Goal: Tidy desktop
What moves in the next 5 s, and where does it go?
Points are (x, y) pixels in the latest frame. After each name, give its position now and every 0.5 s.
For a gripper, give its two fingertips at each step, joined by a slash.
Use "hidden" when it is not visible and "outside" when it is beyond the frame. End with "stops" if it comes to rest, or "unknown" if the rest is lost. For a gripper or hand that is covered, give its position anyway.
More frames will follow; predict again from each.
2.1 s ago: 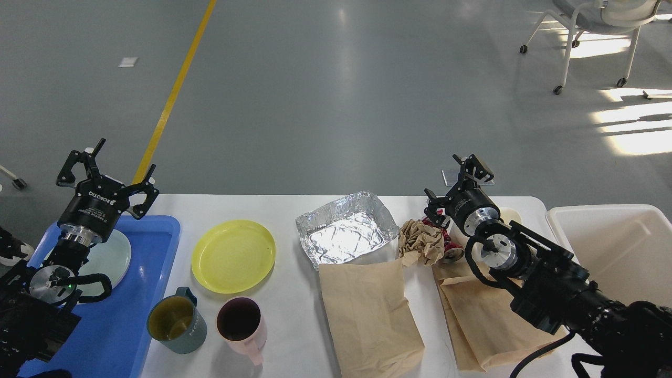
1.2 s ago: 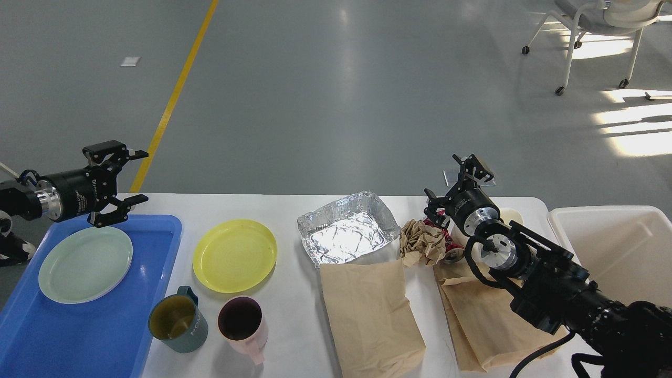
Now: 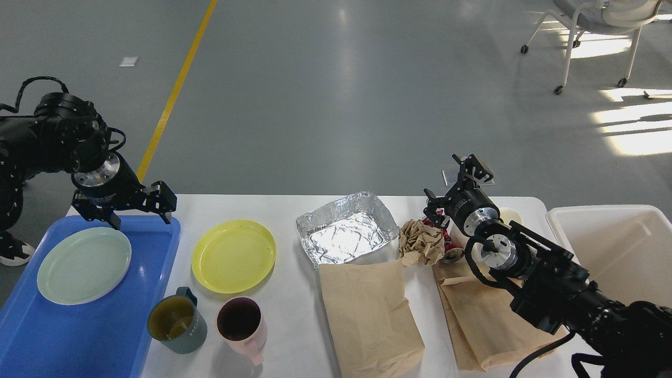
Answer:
dark teal mug: (177, 321) (177, 321) (177, 321) (177, 321) (179, 320) (183, 316) (186, 312) (163, 313) (98, 317) (33, 322) (19, 328)
robot's left gripper: (160, 212)/(113, 217) (181, 275)/(134, 279) (177, 287)/(130, 290) (173, 300)/(125, 301) (172, 315)/(143, 314) (161, 317)/(161, 317) (163, 315)/(163, 315) (153, 308)/(153, 308) (80, 293)/(80, 293) (2, 331)/(2, 331) outside

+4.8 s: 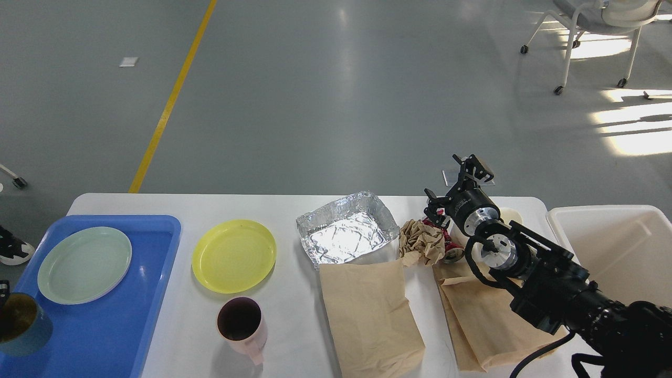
dark teal mug: (20, 323) (17, 336) (16, 342) stops
robot's left gripper: outside outside outside outside outside (71, 237)/(24, 248) (170, 231)/(129, 231) (205, 247)/(167, 241) (236, 288)/(200, 279) (239, 299)/(204, 290) (239, 308)/(214, 301)

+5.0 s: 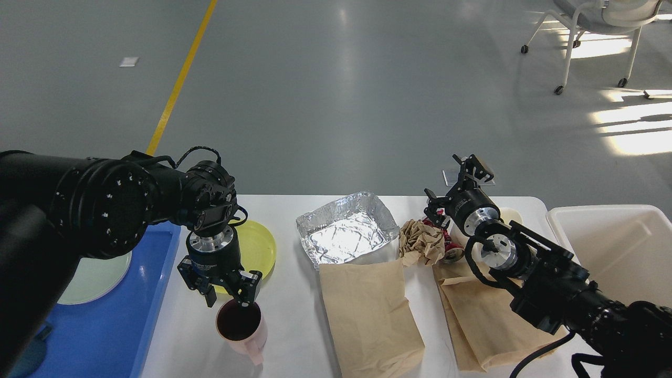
pink mug: (243, 329) (243, 329) (246, 322) (250, 316) (258, 299) (174, 271) (105, 307) (89, 325) (80, 338) (77, 342) (72, 342)
robot's left gripper: (239, 308)/(214, 301) (241, 311)/(218, 305) (229, 308)/(221, 306) (225, 303)/(225, 303) (236, 283)/(236, 283) (147, 262)/(147, 262) (72, 303)/(72, 303) (42, 329)/(42, 329) (45, 338)/(41, 339) (54, 337)/(34, 343) (61, 315)/(26, 326)

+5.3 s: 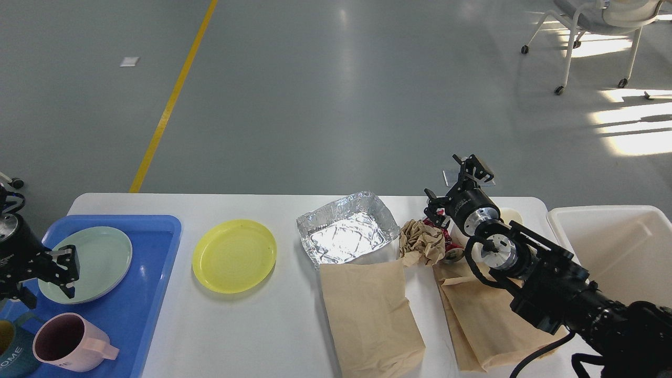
yellow plate: (234, 256) (234, 256) (234, 256) (234, 256) (234, 256) (234, 256) (234, 256) (234, 256) (235, 258) (237, 262) (244, 278)
robot's left gripper: (74, 286)/(35, 295) (142, 230)/(93, 231) (179, 221)/(135, 216) (206, 232)/(167, 231) (209, 245)/(170, 247) (220, 261)/(182, 267) (220, 270)/(184, 276) (220, 271)/(190, 278) (217, 277)/(194, 282) (212, 289)/(203, 291) (205, 294)/(205, 294)

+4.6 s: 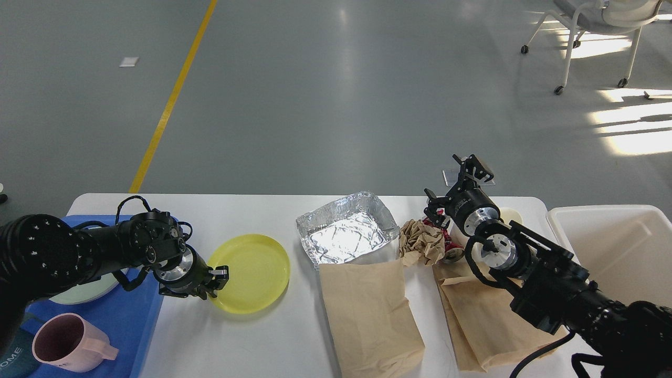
yellow plate: (248, 274) (243, 279) (238, 285) (204, 238) (156, 199) (108, 217) (83, 238) (73, 247) (76, 256) (85, 262) (85, 262)
robot's left gripper: (211, 292)/(203, 294) (205, 297)/(205, 297) (196, 289)/(196, 289) (155, 250)/(155, 250) (104, 184)/(104, 184) (49, 240)/(49, 240) (26, 270)/(26, 270) (18, 278)/(18, 278) (22, 277)/(17, 281) (39, 260)/(2, 288) (6, 199)/outside

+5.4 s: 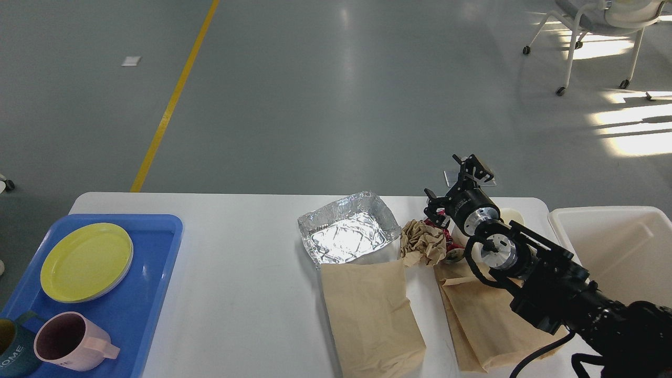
robot's left gripper: outside outside outside/(11, 101) (1, 75)/(48, 111) (29, 83)/(72, 118) (80, 103)/(117, 135) (107, 124)/(141, 155) (126, 136)/(159, 167) (123, 140)/(158, 167) stops

